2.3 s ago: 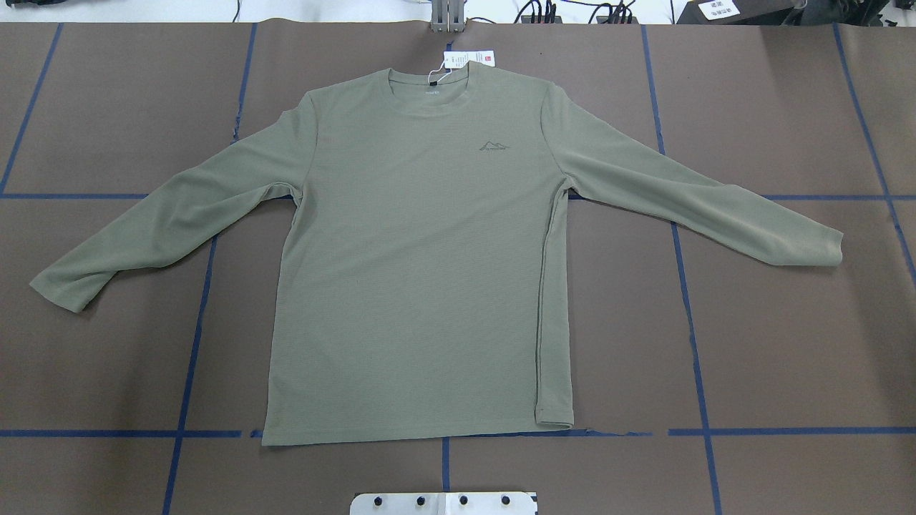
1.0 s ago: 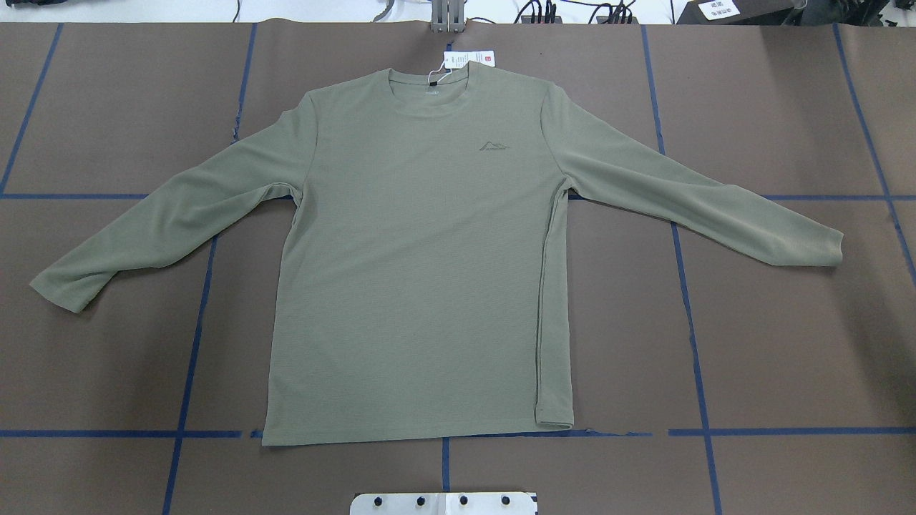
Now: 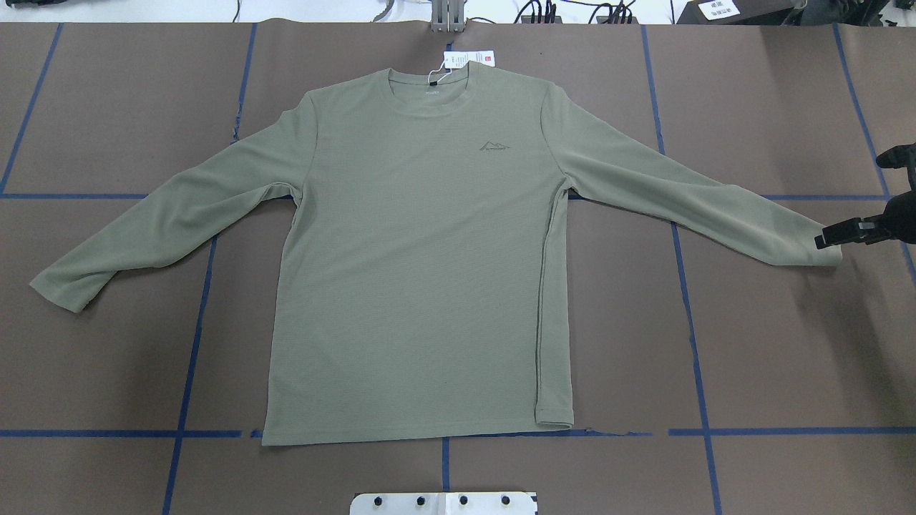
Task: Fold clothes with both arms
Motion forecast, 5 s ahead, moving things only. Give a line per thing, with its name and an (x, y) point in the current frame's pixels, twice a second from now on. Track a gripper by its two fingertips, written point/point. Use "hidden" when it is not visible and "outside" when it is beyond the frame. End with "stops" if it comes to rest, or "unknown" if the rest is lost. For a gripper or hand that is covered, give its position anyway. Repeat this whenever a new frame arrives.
green long-sleeve shirt: (425, 246) (425, 246) (425, 246) (425, 246) (422, 246) (412, 245) (402, 249) stops
robot's right gripper: (818, 242)/(863, 238) (810, 245)/(853, 241) (819, 247)/(827, 246) (808, 238)/(809, 237) (752, 162)/(754, 162) (598, 93)/(600, 94) (421, 99)/(424, 99) (354, 169)/(357, 169) (324, 188)/(326, 188) (275, 205)/(314, 199) (298, 195)/(357, 191)

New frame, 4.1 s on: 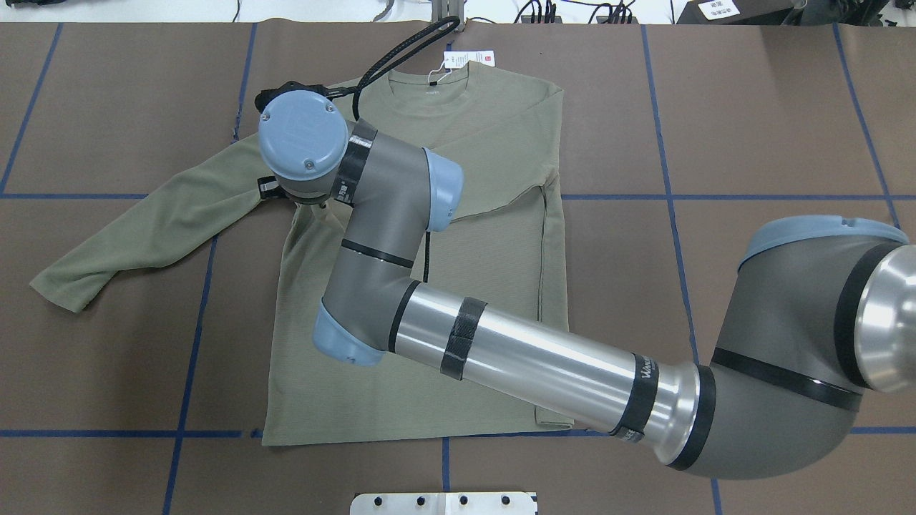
robot's left gripper: outside outside outside outside (5, 267)/(56, 254) (7, 281)/(61, 267) (17, 293)/(70, 280) (27, 303)/(79, 289) (29, 305)/(78, 292) (48, 300)/(68, 295) (58, 298)/(58, 298)
robot's right gripper: (312, 192)/(317, 191) (270, 205)/(320, 198) (322, 192)/(381, 189) (474, 176)/(532, 175) (608, 164)/(666, 160) (658, 172)/(715, 166) stops

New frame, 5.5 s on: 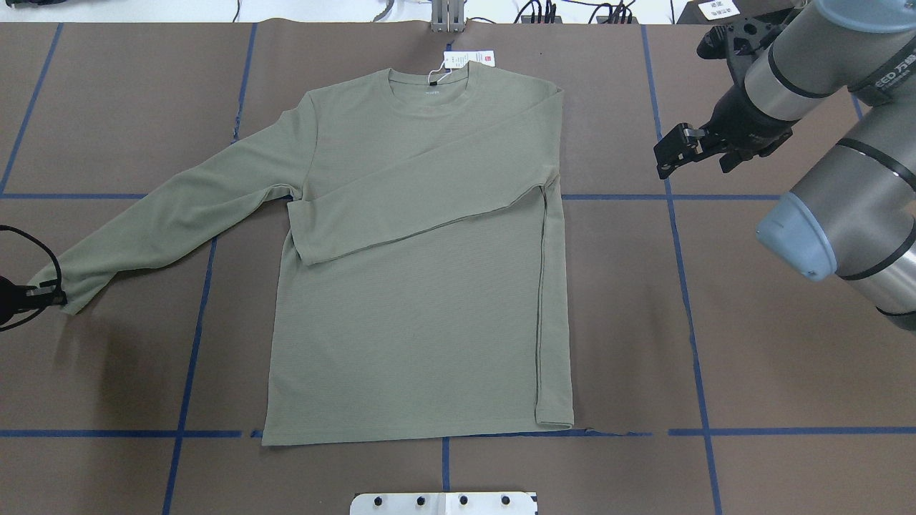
green long-sleeve shirt: (398, 253) (404, 253) (410, 253) (416, 254) (422, 258) stops
robot's left gripper: (60, 298)/(60, 298) (103, 264)/(104, 264) (211, 156)/(212, 155) (362, 68)/(362, 68) (518, 151)/(518, 151) (542, 202)/(543, 202) (567, 249)/(594, 236) (488, 230)/(543, 212) (359, 218)/(417, 212) (276, 233)/(336, 235) (256, 241)/(315, 245)
robot's right gripper: (661, 174)/(719, 168) (669, 177)/(727, 171) (716, 189)/(775, 188) (789, 201)/(848, 198) (832, 204)/(891, 200) (832, 201)/(891, 198) (830, 198)/(889, 195) (809, 198)/(866, 196) (695, 251)/(751, 251) (600, 331)/(658, 332) (519, 387)/(578, 383)

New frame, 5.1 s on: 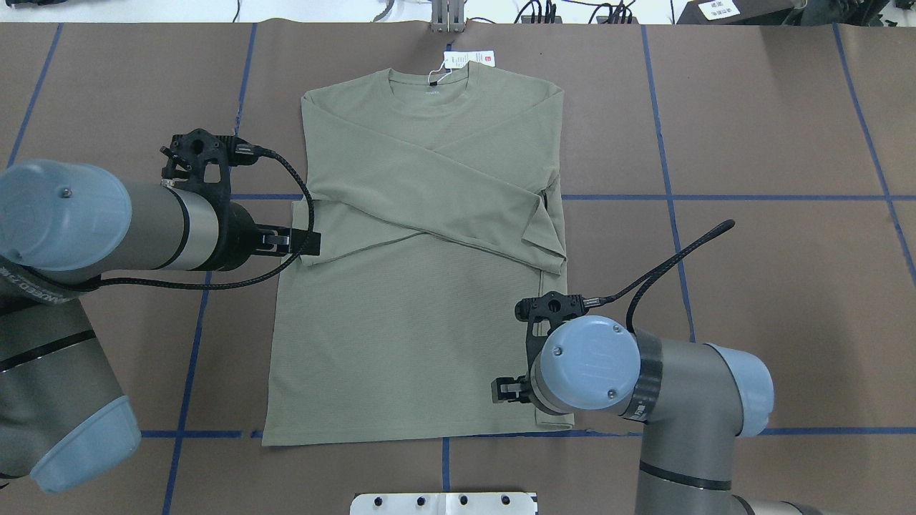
robot's left gripper: (255, 241)/(315, 245) (256, 241)/(316, 245) (257, 241)/(316, 246) (263, 240)/(321, 244) (265, 240)/(323, 244) (266, 239)/(324, 244) (268, 243)/(326, 245) (274, 298)/(330, 292) (268, 373)/(326, 363) (252, 417)/(308, 406) (253, 426)/(303, 416)
robot's right gripper: (514, 392)/(572, 388) (517, 400)/(568, 394) (525, 399)/(562, 396) (528, 401)/(561, 398) (529, 402)/(561, 399) (539, 403)/(550, 401) (546, 397)/(547, 397) (562, 388)/(563, 388) (572, 385)/(574, 385) stops

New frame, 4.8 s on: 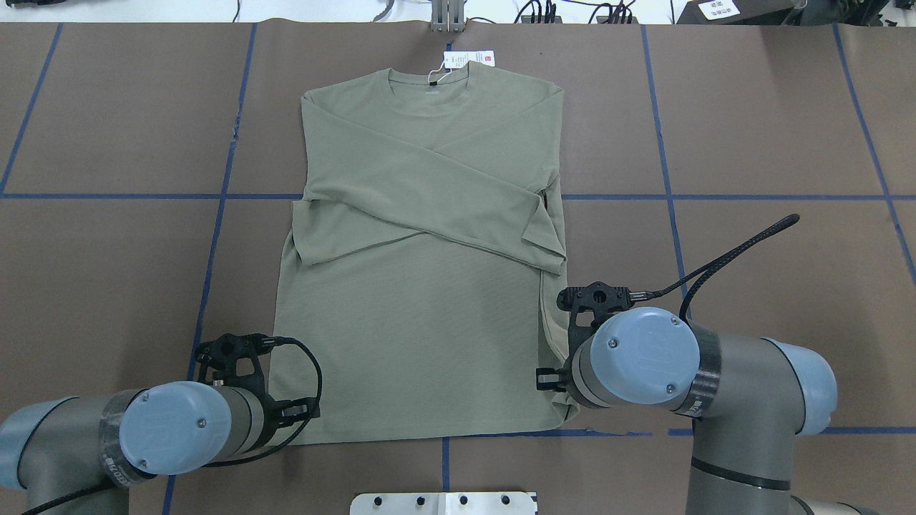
green long-sleeve shirt: (424, 259) (424, 259) (424, 259) (424, 259) (424, 274) (426, 303) (430, 338) (432, 281) (428, 256) (425, 236) (423, 230)
robot's left gripper: (252, 422)/(304, 413) (257, 430)/(300, 422) (266, 435)/(294, 430) (283, 434)/(286, 433) (267, 439)/(270, 438) (258, 490)/(261, 490) outside (259, 415)/(263, 414) (275, 288)/(279, 287) (280, 203)/(283, 202) (288, 173)/(290, 173)
robot's right gripper: (572, 384)/(574, 384) (573, 384)/(574, 384) (573, 384)/(574, 384) (574, 383)/(575, 383) (596, 395)/(597, 395) (633, 430)/(634, 430) (660, 453)/(661, 453) (630, 370)/(631, 370) (604, 228)/(606, 229) (577, 169)/(579, 170) (566, 147)/(568, 147)

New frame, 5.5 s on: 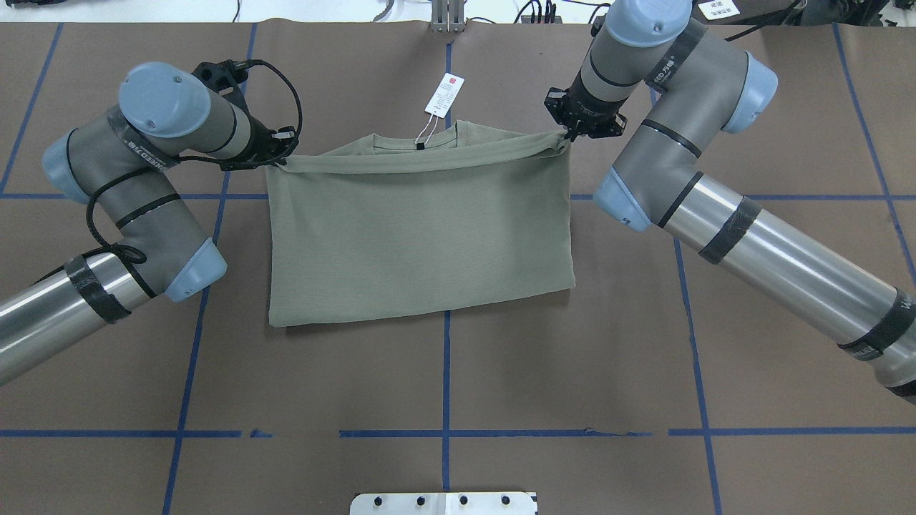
green long-sleeve shirt: (421, 225) (420, 221) (420, 218) (420, 218) (421, 219) (422, 220) (422, 220) (422, 220) (422, 222) (432, 227) (439, 230)
robot's left gripper: (279, 161)/(281, 160) (281, 142)/(283, 141) (283, 138)/(285, 137) (278, 139)/(294, 133) (262, 142)/(308, 125) (265, 140)/(312, 122) (270, 137)/(318, 117) stops
robot's right gripper: (569, 136)/(570, 136) (571, 131)/(572, 131) (564, 127)/(565, 128) (559, 127)/(563, 129) (538, 129)/(582, 147) (550, 237)/(600, 253) (545, 269)/(592, 281) (546, 259)/(577, 267) (551, 261)/(576, 268) (561, 266)/(562, 267) (608, 309)/(610, 309)

